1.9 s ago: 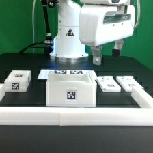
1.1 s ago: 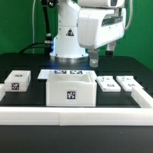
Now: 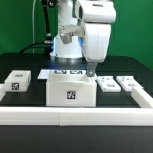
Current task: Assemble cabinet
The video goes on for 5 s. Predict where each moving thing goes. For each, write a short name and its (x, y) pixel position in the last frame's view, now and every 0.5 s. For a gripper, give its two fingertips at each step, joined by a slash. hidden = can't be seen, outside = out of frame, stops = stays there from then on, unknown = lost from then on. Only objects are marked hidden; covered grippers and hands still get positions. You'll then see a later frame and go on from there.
white cabinet body: (71, 89) (71, 89) (71, 89) (71, 89) (71, 89) (72, 89) (71, 87) (70, 87) (76, 92) (88, 95) (103, 97)
gripper: (90, 75)/(85, 64) (88, 75)/(84, 65) (79, 73)/(76, 64) (79, 75)/(76, 65) (79, 82)/(77, 70) (79, 82)/(77, 74) (78, 79)/(78, 78) (78, 78)/(78, 78) (81, 82)/(81, 81) (98, 86)/(97, 86) (101, 87)/(101, 86)

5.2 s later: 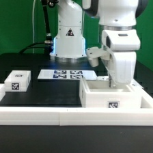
white cabinet body: (110, 98) (121, 99) stops
gripper: (112, 87)/(112, 87) (126, 89)/(125, 89) (126, 91)/(124, 87) (128, 95)/(121, 84) (126, 89)/(119, 78) (125, 75)/(119, 67) (125, 76)/(120, 67) (135, 77)/(129, 70) (133, 84)/(128, 75) (130, 83)/(128, 78) (129, 81)/(129, 80)

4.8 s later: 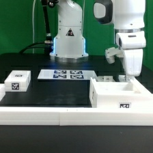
white cabinet door: (130, 83) (127, 79) (124, 76) (120, 74) (119, 74) (120, 74) (120, 74) (121, 75) (122, 77) (123, 78) (123, 80)
gripper: (129, 81)/(129, 80) (129, 81)/(129, 80) (124, 74)/(124, 73) (118, 71)/(118, 70) (119, 71)/(119, 70) (119, 71)/(118, 71) (120, 71)/(119, 70) (120, 72)/(120, 71) (121, 72)/(121, 72) (122, 75)/(121, 74) (122, 76)/(122, 76)

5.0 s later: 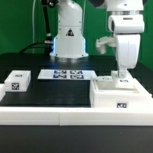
white cabinet door: (123, 80) (125, 83) (128, 88) stops
gripper: (122, 76)/(122, 76) (124, 79)/(124, 78) (127, 84)/(126, 83) (127, 85)/(127, 84) (127, 87)/(125, 82) (129, 90)/(124, 80) (123, 74)/(119, 66) (120, 73)/(117, 65) (117, 72)/(114, 64) (114, 72)/(112, 64) (113, 76)/(110, 69)

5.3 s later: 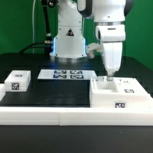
white cabinet body: (118, 98) (118, 98) (118, 98) (118, 98) (118, 98) (119, 98) (119, 99) (120, 99) (121, 99) stops
white cabinet door: (128, 88) (128, 88) (128, 88) (128, 88) (128, 88) (129, 89) (129, 89) (130, 89) (131, 89) stops
white cabinet door: (107, 84) (107, 84) (107, 84) (108, 84) (106, 76) (105, 75) (103, 74) (102, 74) (103, 75) (103, 76) (103, 77)
gripper: (111, 81)/(108, 73) (109, 84)/(106, 76) (108, 82)/(107, 80) (107, 81)/(107, 80) (105, 72)/(105, 72) (101, 67)/(101, 67) (101, 68)/(101, 68) (101, 70)/(101, 69) (102, 71)/(102, 70) (101, 72)/(101, 71) (101, 73)/(101, 72)

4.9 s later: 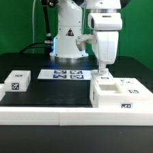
white cabinet door: (103, 77) (103, 78) (106, 82) (109, 87) (110, 89) stops
gripper: (101, 73)/(101, 72) (101, 73)/(101, 72) (104, 77)/(103, 76) (107, 82)/(106, 82) (107, 84)/(107, 83) (109, 87)/(105, 80) (109, 89)/(104, 79) (100, 70)/(105, 66) (101, 67)/(111, 63) (97, 67)/(117, 64) (98, 70)/(124, 66)

